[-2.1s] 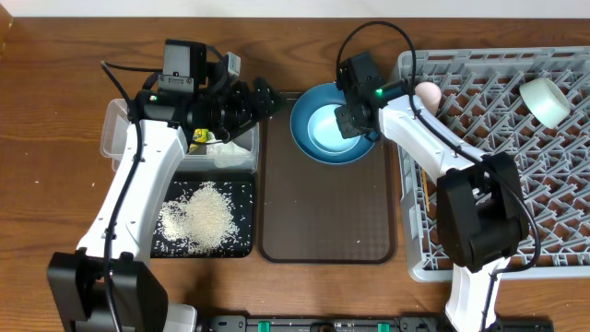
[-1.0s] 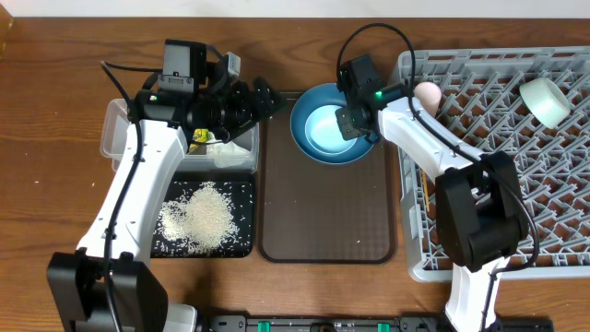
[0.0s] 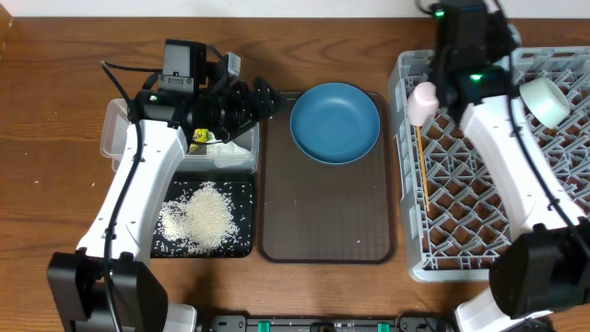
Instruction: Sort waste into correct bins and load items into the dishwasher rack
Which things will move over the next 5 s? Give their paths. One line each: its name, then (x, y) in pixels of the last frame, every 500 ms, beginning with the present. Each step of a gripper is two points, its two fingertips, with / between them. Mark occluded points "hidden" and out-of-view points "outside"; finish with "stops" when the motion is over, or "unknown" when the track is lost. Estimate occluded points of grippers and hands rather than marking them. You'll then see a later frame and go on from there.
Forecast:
small light blue bowl: (493, 48) (542, 68) (532, 84) (518, 91) (518, 87) (508, 93) (483, 100) (473, 102) stops
robot's right gripper: (508, 33)/(508, 33) (553, 48)/(553, 48) (520, 66)/(520, 66) (520, 66)/(520, 66) (510, 67)/(510, 67) (495, 70)/(496, 69) (457, 79)/(470, 56) (418, 97)/(437, 79) (335, 130)/(353, 115) (326, 154)/(344, 144) (329, 159)/(346, 153)

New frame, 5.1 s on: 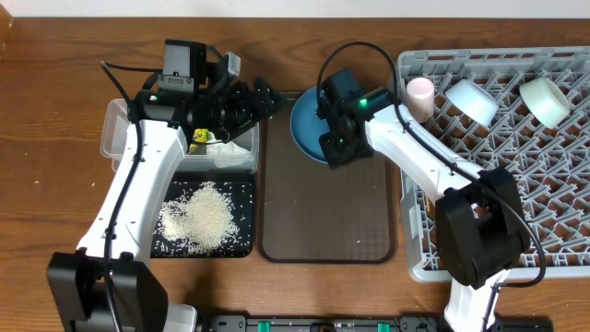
dark blue plate: (335, 124) (335, 124) (335, 124) (334, 125) (331, 131) (327, 135) (388, 137) (482, 146) (576, 155) hidden (566, 162)
robot's right gripper: (329, 159)/(346, 153) (338, 153)/(353, 155) (348, 153)/(355, 156) (354, 154)/(366, 162) (363, 161)/(363, 161) (370, 145)/(370, 145) (413, 106)/(413, 106) (527, 103)/(527, 103) outside outside outside

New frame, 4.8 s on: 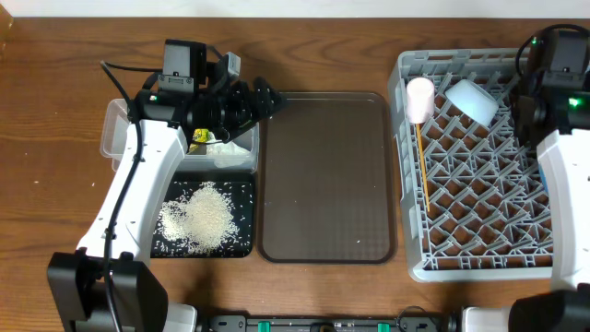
dark blue plate: (570, 161) (560, 162) (566, 161) (571, 159) (579, 168) (576, 167) (574, 163) (568, 150) (562, 136) (506, 128) (490, 124)
robot's right gripper: outside outside (586, 111)/(586, 111) outside (579, 119)/(579, 119) (563, 112)/(563, 112) (562, 109)/(562, 109) (562, 109)/(562, 109) (558, 86)/(558, 86) (533, 82)/(533, 82) (517, 96)/(517, 96)

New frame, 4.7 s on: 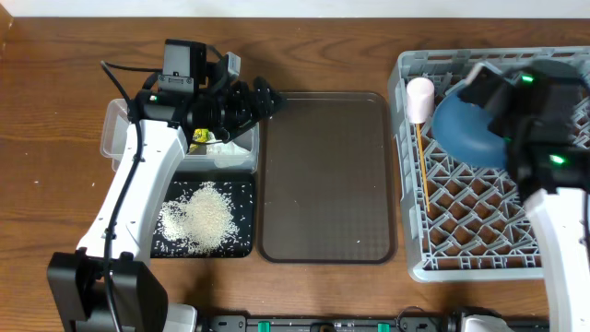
dark blue plate: (483, 125) (494, 124) (505, 124) (514, 122) (525, 120) (521, 121) (525, 120) (551, 81) (581, 84) (566, 114) (553, 127)
robot's right gripper: (519, 87)/(519, 87) (534, 94)/(534, 94) (556, 97)/(556, 97) (566, 100)/(566, 100) (577, 95)/(577, 95) (572, 97)/(572, 97) (574, 96)/(574, 96) outside outside outside outside

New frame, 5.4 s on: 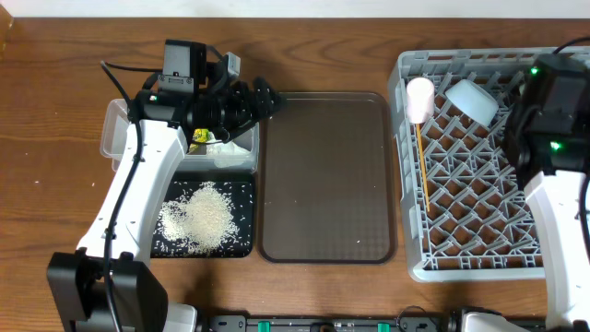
robot's right gripper: outside outside outside outside outside (583, 139)/outside (579, 141)/outside (572, 137)/outside (530, 123)/(553, 119) (478, 109)/(497, 108) (587, 100)/(587, 100)

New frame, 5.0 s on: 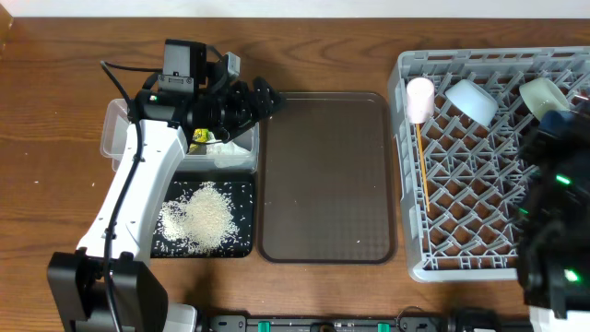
dark blue plate: (565, 163) (538, 169) (511, 174) (501, 181) stops
robot's right gripper: (587, 100)/(587, 100) outside (583, 153)/(583, 153) (557, 143)/(557, 143) (462, 140)/(510, 155) (464, 140)/(513, 156) (464, 141)/(513, 156) (464, 141)/(512, 156) (465, 140)/(514, 156) (492, 155)/(555, 170) (470, 187)/(535, 182)

